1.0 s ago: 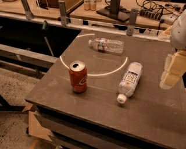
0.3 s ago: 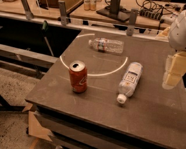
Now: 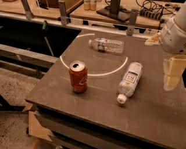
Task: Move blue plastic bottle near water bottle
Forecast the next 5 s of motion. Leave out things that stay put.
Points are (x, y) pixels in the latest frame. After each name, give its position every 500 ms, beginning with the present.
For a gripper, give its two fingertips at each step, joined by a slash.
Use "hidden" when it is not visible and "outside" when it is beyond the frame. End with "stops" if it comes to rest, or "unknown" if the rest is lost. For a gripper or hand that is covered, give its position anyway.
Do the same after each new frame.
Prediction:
blue-labelled plastic bottle: (130, 81) (130, 81) (131, 81) (131, 81) (132, 81) (131, 67) (133, 44) (132, 39) (132, 42) (135, 49) (135, 53)
robot gripper: (145, 44)/(168, 89) (133, 48)/(166, 88) (127, 57)/(159, 88) (125, 69)/(150, 90) (122, 80)/(141, 91) (123, 63)/(137, 77) (127, 39)/(136, 53) (128, 35)/(132, 48) (131, 38)/(132, 51) (134, 44)/(135, 57) (134, 49)/(135, 62)

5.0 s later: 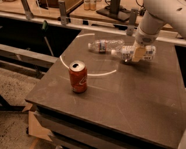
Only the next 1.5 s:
blue-labelled plastic bottle: (135, 53) (129, 51) (129, 52) (130, 54)
robot gripper: (134, 49)/(135, 62) (128, 47)/(129, 60) (128, 44)/(128, 62) (128, 42)/(127, 66)

